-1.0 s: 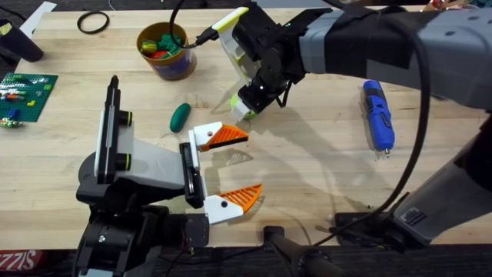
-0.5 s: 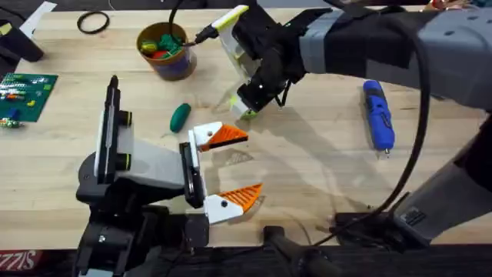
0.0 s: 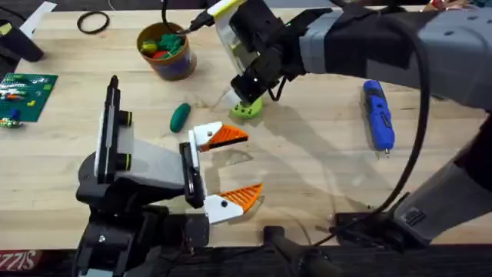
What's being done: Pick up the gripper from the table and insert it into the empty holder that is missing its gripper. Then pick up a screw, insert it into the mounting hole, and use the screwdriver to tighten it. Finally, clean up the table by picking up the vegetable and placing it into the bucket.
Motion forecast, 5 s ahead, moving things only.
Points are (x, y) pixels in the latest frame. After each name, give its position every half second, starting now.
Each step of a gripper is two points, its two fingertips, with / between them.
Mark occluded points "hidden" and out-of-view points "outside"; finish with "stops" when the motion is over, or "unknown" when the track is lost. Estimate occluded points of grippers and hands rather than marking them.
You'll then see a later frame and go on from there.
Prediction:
robot's right gripper: (232, 99)/(246, 87) (230, 99)/(245, 87) (233, 97)/(243, 89) (239, 93)/(244, 89) (244, 90)/(244, 90) (246, 85)/(246, 85) (251, 83)/(251, 83) (222, 83)/(222, 83) (202, 127)/(202, 127) (206, 120)/(206, 120) (205, 122)/(205, 122)

